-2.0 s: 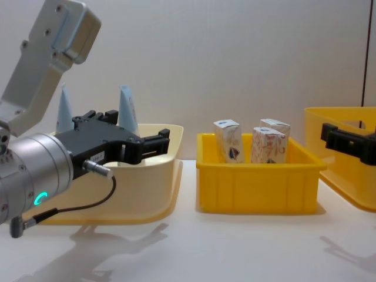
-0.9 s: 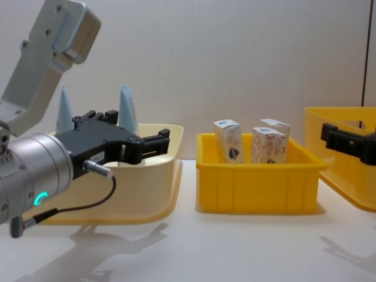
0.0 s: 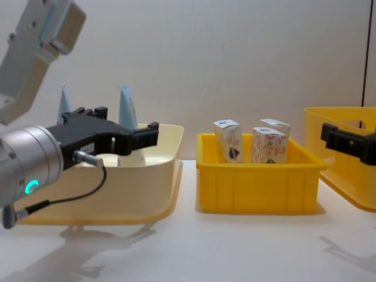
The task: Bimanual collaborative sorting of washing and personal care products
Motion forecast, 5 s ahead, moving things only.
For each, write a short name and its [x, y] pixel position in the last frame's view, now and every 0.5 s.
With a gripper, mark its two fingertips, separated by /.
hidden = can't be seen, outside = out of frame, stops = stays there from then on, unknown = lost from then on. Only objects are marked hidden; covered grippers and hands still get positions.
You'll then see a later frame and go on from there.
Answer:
blue and white cleanser tube: [130, 139] [130, 139] [130, 139] [129, 139] [128, 139] [129, 108] [130, 77] [155, 72] [187, 75] [208, 75] [213, 72]
left gripper: [103, 113]/[154, 133] [92, 112]/[142, 122] [98, 112]/[145, 117] [111, 111]/[142, 114] [124, 110]/[139, 111] [123, 77]/[137, 77] [122, 44]/[136, 43] [148, 38]/[162, 36] [181, 38]/[194, 36] [203, 36]/[215, 34] [207, 32]/[219, 30]
right gripper: [326, 133]/[375, 129] [326, 133]/[375, 129] [326, 133]/[375, 129] [326, 133]/[375, 129] [326, 133]/[375, 129] [326, 133]/[375, 129] [326, 133]/[375, 129] [326, 133]/[375, 129] [326, 133]/[375, 129] [322, 132]/[373, 127] [313, 129]/[365, 122]

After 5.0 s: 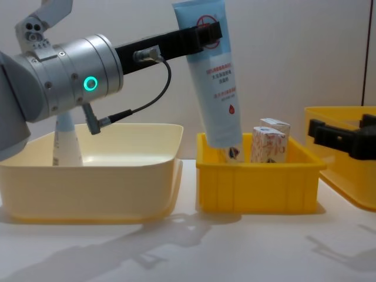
blue and white cleanser tube: [213, 72] [214, 71] [214, 71] [215, 70] [210, 70] [208, 70] [221, 67] [254, 57] [284, 46] hidden hidden
left gripper: [207, 32]/[219, 30] [207, 32]/[220, 29] [208, 31]/[220, 29] [208, 31]/[220, 28] [207, 31]/[220, 28] [200, 32]/[225, 27] [186, 36]/[234, 25] [176, 38]/[240, 24] stops
right gripper: [313, 129]/[365, 122] [276, 119]/[324, 111] [238, 109]/[283, 101] [201, 99]/[243, 90] [197, 98]/[224, 93] [195, 97]/[216, 93] [210, 93]/[229, 90] [243, 84]/[262, 81] [273, 75]/[292, 72] outside outside

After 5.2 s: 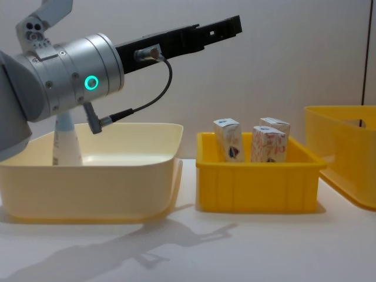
left gripper: [176, 38]/[240, 24] [176, 38]/[240, 24] [176, 38]/[240, 24] [176, 38]/[240, 24] [176, 38]/[240, 24] [163, 65]/[219, 63] [149, 92]/[199, 103] [126, 110]/[176, 130] [113, 116]/[165, 140] stops
right gripper: outside outside outside outside outside outside outside [362, 79]/[375, 77] [339, 113]/[375, 110] [322, 137]/[375, 131] [316, 138]/[372, 131]

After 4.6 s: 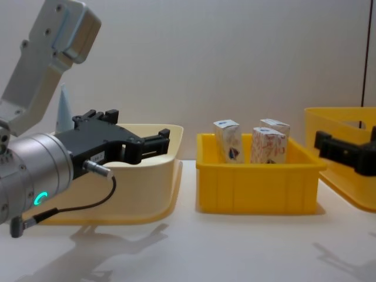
pink patterned soap box: [267, 161] [267, 161] [267, 161] [267, 161] [267, 161] [267, 161] [267, 161] [267, 161] [268, 161] [268, 160] [266, 138]
right gripper: [318, 142]/[375, 135] [316, 137]/[371, 130] [311, 125]/[365, 119] [310, 122]/[364, 116] [300, 123]/[353, 117] [287, 125]/[339, 119] [271, 128]/[320, 123] [257, 134]/[305, 129] [255, 139]/[293, 134] [258, 139]/[286, 135] [259, 117]/[285, 114]

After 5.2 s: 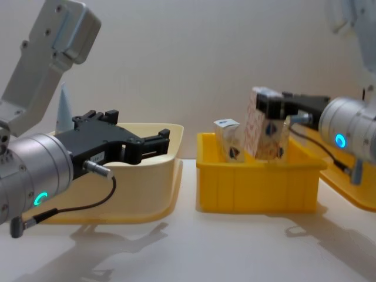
pink patterned soap box: [266, 123] [291, 53] [361, 20] hidden hidden [375, 125] hidden hidden hidden hidden hidden
right gripper: [260, 102]/[286, 99] [293, 30]/[320, 29] outside outside outside outside [375, 113]/[375, 112] [375, 97]/[375, 96] [374, 81]/[375, 80] [375, 67]/[375, 66] [354, 96]/[375, 93]

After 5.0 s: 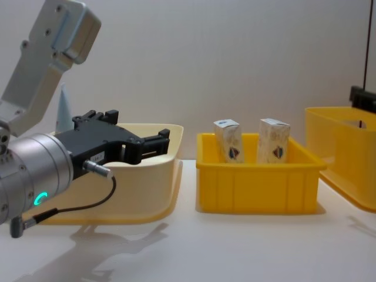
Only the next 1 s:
right gripper: [354, 96]/[375, 93] [328, 129]/[375, 125] [327, 132]/[375, 127]

